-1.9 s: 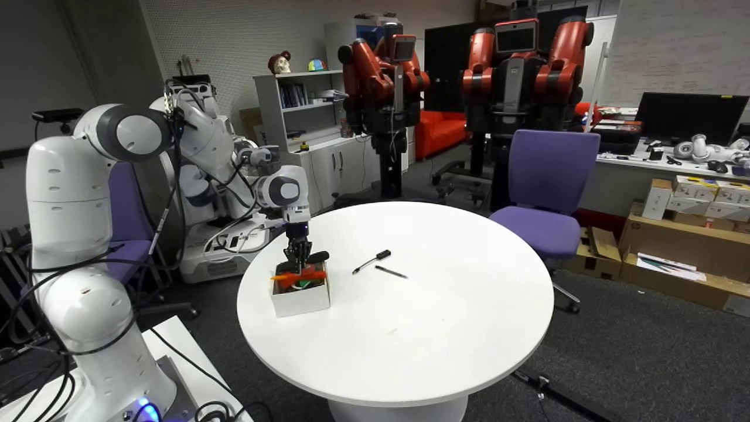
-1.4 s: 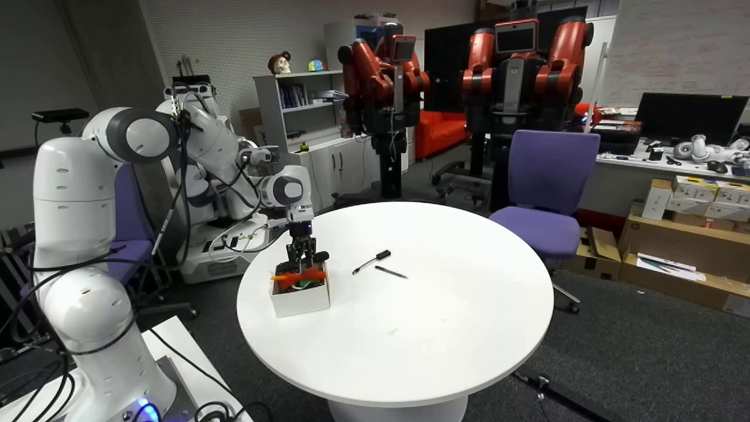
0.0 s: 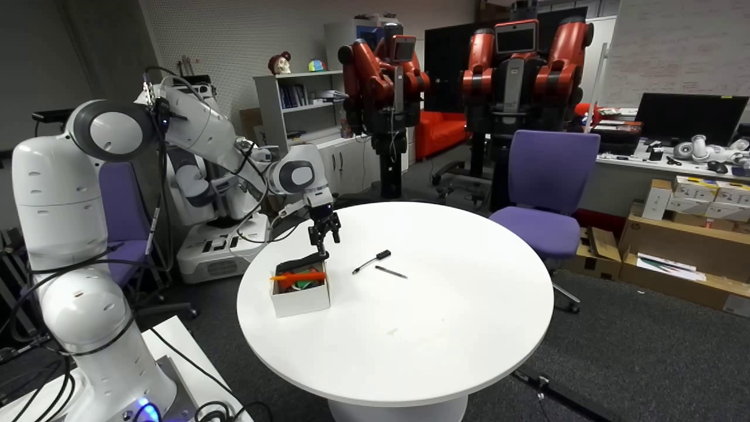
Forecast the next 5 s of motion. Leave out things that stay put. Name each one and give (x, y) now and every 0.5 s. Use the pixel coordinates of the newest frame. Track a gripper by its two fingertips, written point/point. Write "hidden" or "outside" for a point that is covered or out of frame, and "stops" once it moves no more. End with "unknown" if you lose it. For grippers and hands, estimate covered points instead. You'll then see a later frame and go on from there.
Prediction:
gripper: (324, 255)/(337, 244) (353, 256)/(363, 240) (369, 259)/(379, 243) (375, 270)/(388, 257) (376, 271)/(388, 260) (375, 270)/(387, 260) (377, 267)/(389, 257) (378, 268)/(389, 257) (376, 272)/(388, 262) (378, 276)/(389, 266) (380, 279)/(391, 269)

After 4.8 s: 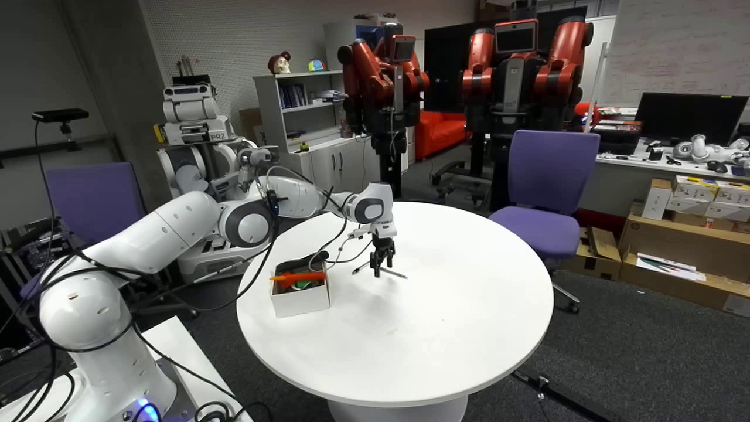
thin dark pen: (390, 272) (390, 272) (390, 272) (390, 272) (390, 272) (390, 272) (390, 272) (390, 272) (390, 272) (388, 272) (382, 252)
gripper: (379, 278)/(390, 268) (380, 279)/(391, 269) (380, 279)/(390, 270) (384, 276)/(394, 266) (389, 272)/(397, 259) (387, 271)/(395, 259) (386, 274)/(394, 261) (386, 277)/(393, 264) (389, 274)/(392, 268) (389, 272)/(389, 271) (381, 257)/(382, 256)

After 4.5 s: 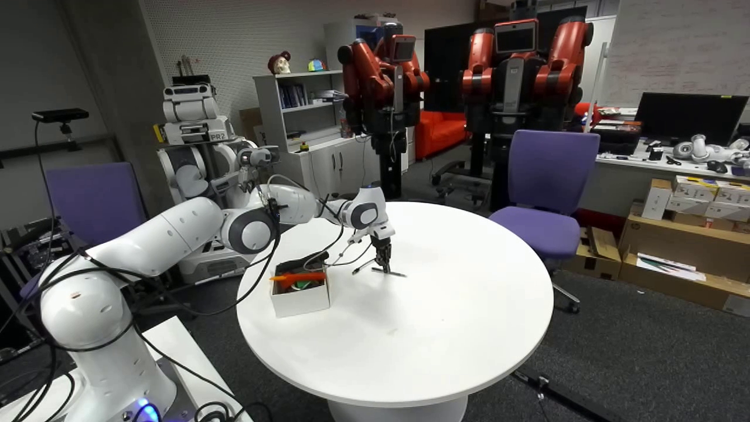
thin dark pen: (388, 272) (381, 251) (366, 243) (351, 237) (343, 245) (326, 247) (302, 251) (295, 261) (299, 269) stops
gripper: (388, 273)/(389, 272) (381, 255)/(381, 254) (368, 233)/(369, 232) (350, 238)/(351, 237) (343, 246)/(344, 245) (327, 250)/(327, 250) (303, 250)/(303, 250) (286, 267)/(287, 266) (304, 271)/(304, 269) stops

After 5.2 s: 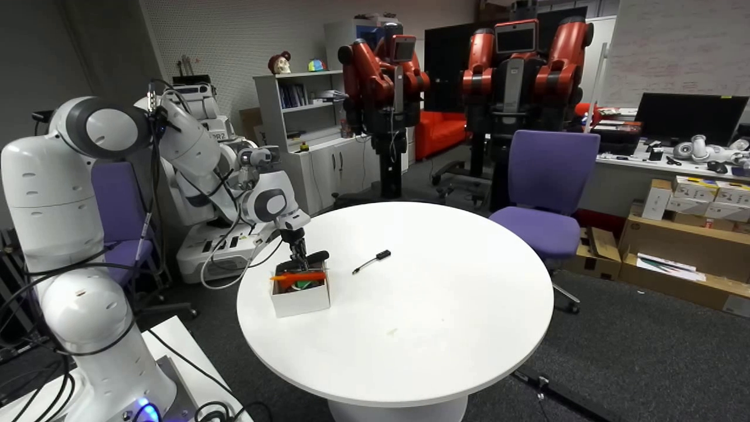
gripper: (306, 271)/(307, 269) (299, 269)/(300, 268) (298, 271)/(301, 261) (314, 258)/(319, 243) (348, 256)/(351, 241) (356, 262)/(357, 249) (356, 264)/(356, 250) (359, 267)/(358, 253) stops

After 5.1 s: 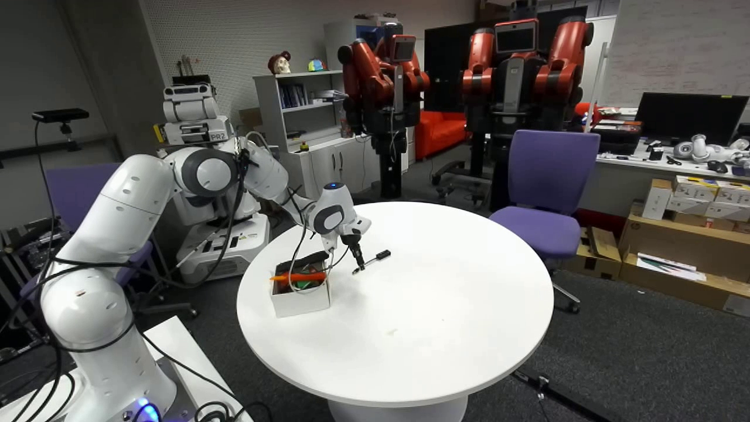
black adapter cable: (373, 261) (373, 261) (373, 261) (373, 261) (373, 261) (375, 263) (380, 263) (383, 245) (374, 223) (342, 231) (308, 251)
gripper: (363, 269)/(357, 257) (361, 270)/(356, 257) (363, 274)/(357, 262) (364, 275)/(358, 264) (364, 277)/(359, 268) (363, 273)/(362, 270) (364, 272)/(363, 270) (369, 245)/(368, 243) (359, 221)/(359, 218) (323, 230)/(325, 227) (289, 248)/(290, 246)

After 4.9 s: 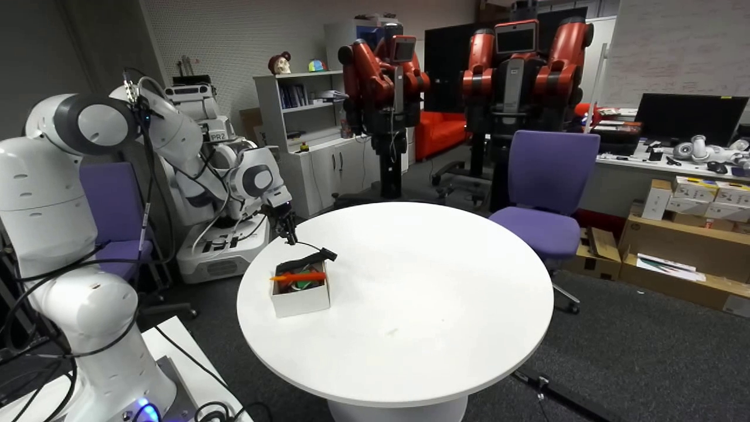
black adapter cable: (312, 249) (296, 260) (294, 262) (295, 262) (295, 258) stops
gripper: (294, 244)/(296, 242) (280, 256)/(282, 254) (278, 259)/(280, 256) (279, 258)/(281, 256) (276, 257)/(278, 255) (275, 248)/(276, 245) (277, 245)/(278, 243) (276, 243)/(277, 241) (283, 243)/(283, 241) (286, 246)/(286, 244) (286, 249)/(286, 246)

